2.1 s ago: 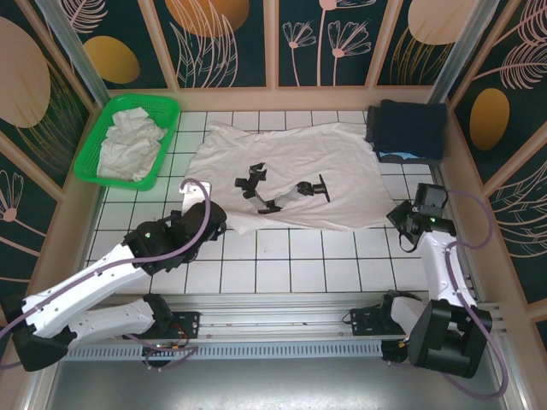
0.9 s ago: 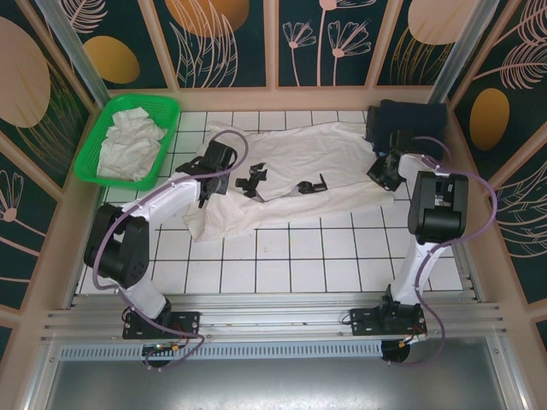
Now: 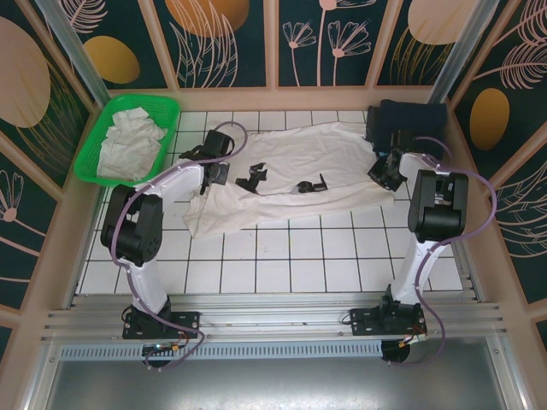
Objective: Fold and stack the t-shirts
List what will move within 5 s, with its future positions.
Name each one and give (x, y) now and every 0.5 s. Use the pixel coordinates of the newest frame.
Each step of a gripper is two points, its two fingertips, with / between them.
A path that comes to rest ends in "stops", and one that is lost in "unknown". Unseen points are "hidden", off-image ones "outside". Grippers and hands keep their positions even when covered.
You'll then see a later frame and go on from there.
robot's left gripper: (211, 171)/(211, 171) (211, 168)/(211, 168) (211, 163)/(211, 163) (209, 160)/(216, 162) (207, 189)/(216, 189) (203, 208)/(208, 208) (186, 203)/(195, 202) (224, 211)/(232, 211) (202, 223)/(211, 222) (222, 195)/(232, 194) (243, 194)/(252, 194)
robot's right gripper: (376, 180)/(376, 180) (376, 176)/(376, 176) (381, 176)/(381, 176) (377, 177)/(379, 179) (343, 184)/(354, 189) (349, 191)/(358, 197) (343, 206)/(353, 212) (361, 205)/(372, 213) (376, 209)/(388, 218) (340, 200)/(353, 207) (338, 204)/(351, 211)

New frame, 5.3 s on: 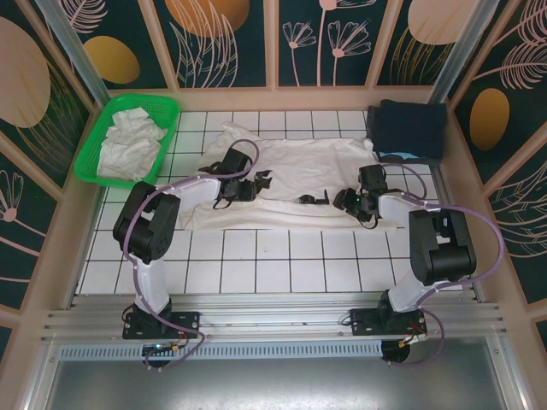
robot's left gripper: (239, 193)/(250, 193) (241, 194)/(248, 194) (239, 199)/(248, 199) (250, 192)/(251, 192) (255, 181)/(263, 182) (229, 193)/(241, 194) (202, 226)/(213, 224) (192, 219)/(207, 216) (224, 145)/(234, 144) (206, 131)/(216, 128) (215, 135)/(221, 133)
robot's right gripper: (338, 203)/(351, 210) (338, 203)/(351, 210) (341, 202)/(354, 209) (342, 202)/(355, 209) (343, 202)/(356, 209) (336, 193)/(349, 200) (354, 205)/(369, 214) (351, 192)/(365, 200) (344, 179)/(357, 187) (357, 137)/(369, 144) (356, 136)/(367, 140)

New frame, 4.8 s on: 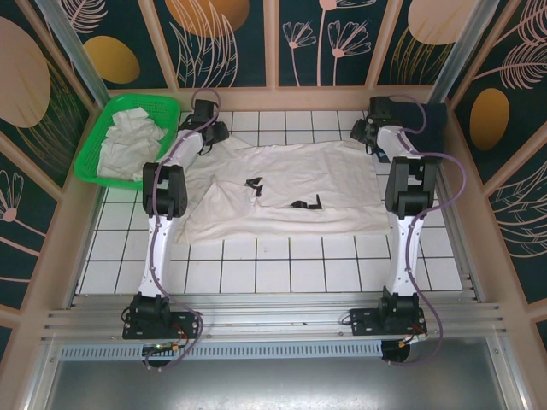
white t-shirt with black print: (281, 190) (281, 190) (281, 189) (280, 189) (280, 191) (280, 199) (280, 204) (281, 206) stops
robot's left gripper: (213, 136)/(222, 133) (219, 134)/(221, 133) (218, 131)/(218, 131) (215, 117)/(215, 117) (211, 134)/(211, 134) (200, 165)/(200, 165) (193, 178)/(193, 178) (195, 202)/(195, 202) (197, 203)/(197, 203) (198, 203)/(198, 203) (198, 200)/(202, 199)
robot's right gripper: (356, 133)/(368, 138) (358, 138)/(366, 141) (362, 140)/(362, 140) (362, 139)/(363, 139) (369, 150)/(369, 150) (378, 172)/(378, 172) (381, 184)/(381, 184) (378, 196)/(378, 196) (379, 201)/(380, 201) (382, 206)/(389, 210) (350, 175)/(359, 179)

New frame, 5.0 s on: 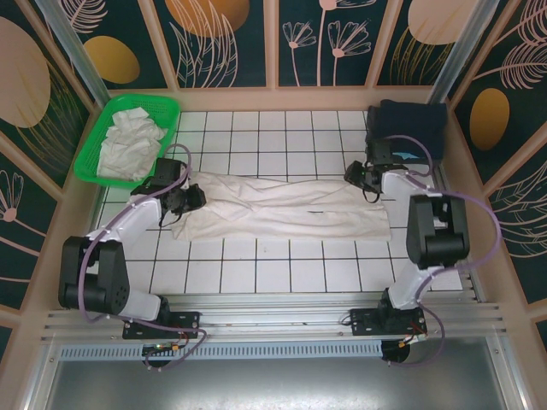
robot's left gripper: (198, 200)/(202, 199) (209, 167)/(214, 166) (222, 187)/(223, 187) (218, 186)/(219, 186) (209, 178)/(216, 176) (202, 215)/(211, 213) (199, 211)/(208, 208) (194, 209)/(203, 206) (198, 204)/(198, 204) (195, 185)/(195, 185) (195, 205)/(195, 205)
robot's right gripper: (350, 176)/(359, 179) (360, 184)/(370, 189) (372, 186)/(381, 193) (388, 189)/(398, 197) (354, 177)/(368, 183) (348, 187)/(360, 193) (351, 191)/(363, 198) stops

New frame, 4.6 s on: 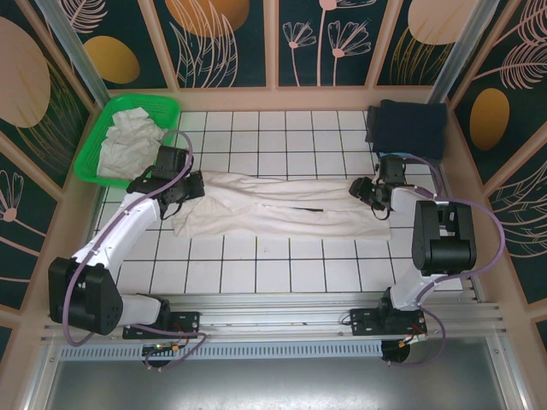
white t-shirt with black print: (281, 207) (281, 207) (281, 207) (281, 208) (281, 208) (283, 205) (284, 205) (281, 203) (278, 195) (278, 203) (276, 204)
robot's left gripper: (196, 185)/(196, 185) (194, 203)/(195, 203) (192, 214)/(193, 214) (187, 222)/(193, 220) (214, 191)/(215, 191) (206, 187)/(207, 187) (205, 187)/(206, 187) (205, 185)/(207, 184) (224, 149)/(224, 149) (228, 123)/(233, 121) (229, 152)/(233, 150)
robot's right gripper: (354, 190)/(366, 197) (354, 191)/(366, 198) (354, 193)/(366, 200) (354, 193)/(366, 199) (366, 195)/(376, 201) (363, 183)/(369, 186) (380, 181)/(387, 186) (363, 186)/(373, 191) (342, 209)/(354, 214) (323, 209)/(337, 213) (311, 211)/(324, 213)

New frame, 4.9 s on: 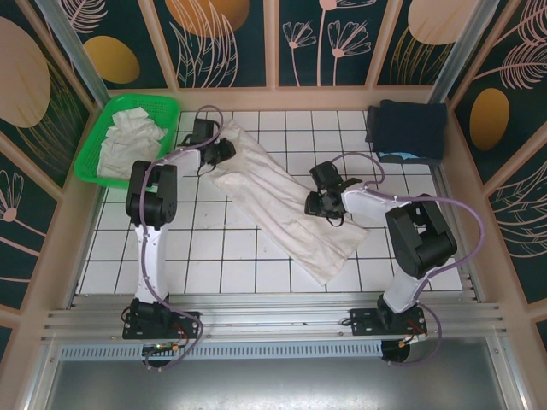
white t-shirt with black print: (278, 203) (267, 205) (262, 206) (262, 206) (262, 206) (262, 206) (262, 206) (261, 197) (260, 186) (261, 174) (261, 170)
robot's left gripper: (228, 152)/(232, 150) (252, 135)/(256, 133) (245, 128)/(268, 122) (210, 165)/(233, 155) (225, 263)/(243, 258) (229, 290)/(244, 287) (226, 292)/(241, 290) (236, 280)/(236, 280) (222, 217)/(222, 217) (228, 176)/(228, 176) (230, 170)/(231, 169)
robot's right gripper: (311, 209)/(325, 211) (282, 237)/(296, 240) (280, 243)/(296, 246) (299, 260)/(316, 263) (300, 278)/(314, 278) (298, 289)/(312, 288) (291, 280)/(304, 279) (300, 278)/(300, 278) (289, 218)/(289, 218) (293, 173)/(294, 173) (286, 165)/(294, 167)

